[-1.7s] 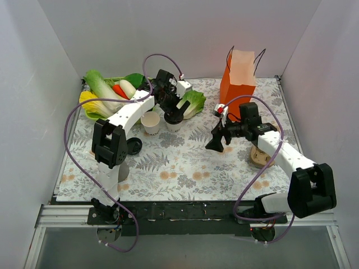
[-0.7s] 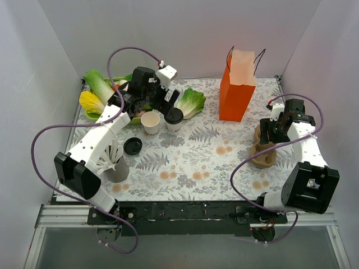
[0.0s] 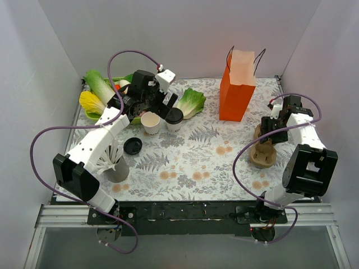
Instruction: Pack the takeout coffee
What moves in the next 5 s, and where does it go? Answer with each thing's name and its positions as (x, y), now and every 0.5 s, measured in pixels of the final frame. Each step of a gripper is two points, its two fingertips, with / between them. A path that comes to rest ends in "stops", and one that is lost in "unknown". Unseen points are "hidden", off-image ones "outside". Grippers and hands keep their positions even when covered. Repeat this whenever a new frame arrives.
brown cardboard cup carrier: (264, 146) (264, 146) (263, 145) (262, 144) (261, 144) (262, 142) (263, 138) (268, 137) (272, 141) stops
brown cardboard cup carrier: (264, 147) (264, 147) (263, 147) (262, 146) (261, 146) (262, 143) (263, 139) (268, 138) (271, 142) stops
robot's left gripper: (153, 98)/(170, 110) (153, 98)/(170, 110) (152, 98)/(169, 111) (152, 98)/(169, 111) (153, 99)/(170, 111) (153, 99)/(170, 112) (153, 100)/(170, 112) (155, 100)/(172, 113) (158, 101)/(174, 113) stops
robot's right gripper: (262, 142)/(273, 143) (262, 143)/(272, 143) (261, 145)/(270, 145) (266, 144)/(267, 144) (260, 143)/(270, 144) (258, 141)/(268, 141) (262, 139)/(268, 139) (273, 137)/(279, 136) (278, 132)/(278, 132) (276, 138)/(282, 137) (272, 140)/(280, 137)

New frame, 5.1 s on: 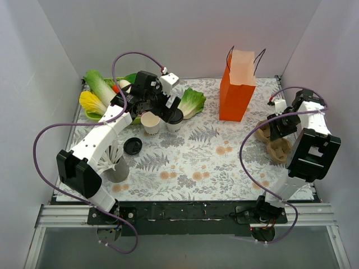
brown cardboard cup carrier: (274, 141) (274, 141) (274, 141) (274, 141) (274, 141) (278, 136) (284, 129) (279, 133) (279, 134) (280, 141) (282, 147)
brown cardboard cup carrier: (273, 142) (273, 142) (273, 142) (273, 142) (273, 142) (277, 138) (282, 131) (277, 135) (277, 136) (279, 142) (282, 148)
robot's right gripper: (271, 140)/(280, 137) (274, 141)/(283, 138) (272, 141)/(281, 137) (273, 141)/(281, 138) (274, 142)/(280, 140) (278, 137)/(283, 135) (282, 130)/(288, 129) (276, 131)/(281, 129) (282, 133)/(288, 131) (283, 130)/(283, 130) (272, 139)/(281, 137)

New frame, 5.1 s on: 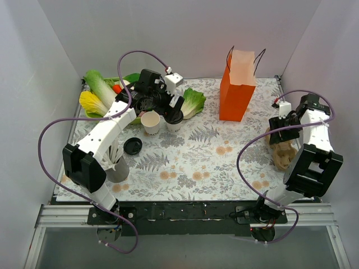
brown cardboard cup carrier: (282, 147) (282, 147) (282, 147) (282, 147) (282, 146) (289, 134) (261, 149) (260, 166) (261, 172) stops
robot's right gripper: (271, 143)/(281, 141) (278, 146)/(287, 143) (279, 145)/(289, 143) (279, 145)/(288, 143) (280, 145)/(287, 143) (288, 129)/(295, 128) (255, 142)/(260, 140) (254, 169)/(259, 166) (249, 137)/(261, 129) (233, 102)/(241, 86) (231, 86)/(239, 69)

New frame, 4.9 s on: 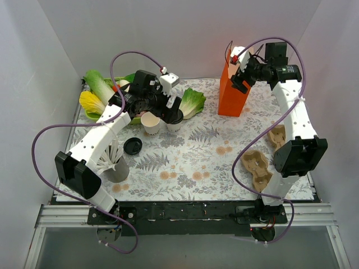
orange paper bag: (236, 82) (236, 84) (234, 102) (222, 115) (216, 120) (217, 119) (215, 118) (212, 121) (210, 122) (210, 123) (209, 127)
robot's left gripper: (163, 107)/(178, 118) (164, 107)/(179, 118) (172, 86)/(189, 97) (174, 88)/(190, 99) (185, 96)/(199, 108) (195, 104)/(208, 112) (202, 105)/(205, 106) (201, 106)/(202, 106) (198, 106)/(199, 107) (198, 107)/(199, 107) (197, 111)/(198, 111)
robot's right gripper: (232, 86)/(239, 70) (232, 90)/(237, 79) (231, 91)/(231, 91) (202, 128)/(204, 123) (217, 96)/(226, 85) (251, 126)/(262, 120) (257, 158)/(268, 153) (253, 172)/(265, 166) (256, 178)/(267, 172) (257, 177)/(265, 173) (258, 176)/(265, 172)

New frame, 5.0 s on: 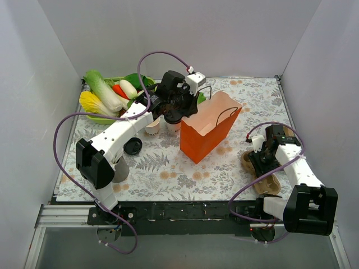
orange paper bag: (209, 127) (210, 127) (210, 128) (208, 131) (203, 139) (203, 142) (201, 141) (200, 140) (200, 140) (200, 142) (197, 142)
brown cardboard cup carrier: (261, 173) (261, 173) (263, 168) (263, 144) (255, 93) (237, 74) (215, 76) (215, 75) (215, 82) (211, 105) (199, 120)
robot's left gripper: (197, 111)/(198, 111) (198, 111)/(198, 112) (197, 111)/(198, 112) (198, 116)/(199, 116) (195, 120)/(196, 123) (195, 112)/(202, 127) (149, 63)/(173, 73) (130, 61)/(156, 67) (133, 62)/(158, 67) stops
robot's right gripper: (258, 176)/(265, 172) (257, 175)/(266, 172) (259, 176)/(265, 174) (265, 147)/(271, 145) (252, 94)/(257, 90) (244, 80)/(247, 74) (217, 83)/(218, 76) (205, 105)/(205, 96) (223, 86)/(227, 78) (214, 113)/(215, 105) (202, 130)/(200, 122)

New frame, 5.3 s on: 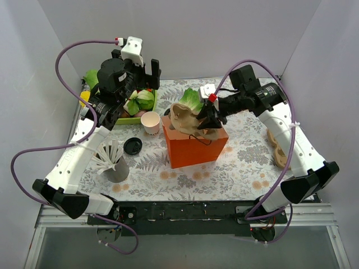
orange paper bag: (194, 142) (191, 140) (191, 140) (193, 140) (204, 146) (215, 151) (216, 150) (219, 149) (220, 149) (220, 151) (222, 152)
brown cardboard cup carrier: (194, 122) (190, 112) (193, 119) (196, 126) (206, 138) (215, 151) (217, 143) (220, 141) (221, 142) (221, 145) (223, 147)
robot's left gripper: (136, 63)/(160, 69) (139, 65)/(163, 72) (141, 66)/(164, 73) (142, 68)/(165, 75) (144, 73)/(166, 80) (146, 75)/(168, 82) (151, 76)/(172, 84) (153, 80)/(173, 88) (154, 81)/(174, 90) stops
robot's right gripper: (197, 127)/(196, 119) (195, 118)/(194, 109) (192, 120)/(191, 112) (197, 132)/(196, 124) (200, 137)/(200, 130) (219, 156)/(219, 148) (220, 139)/(221, 132) (222, 145)/(223, 138) (221, 151)/(222, 145) (220, 154)/(221, 148) (227, 160)/(228, 153)

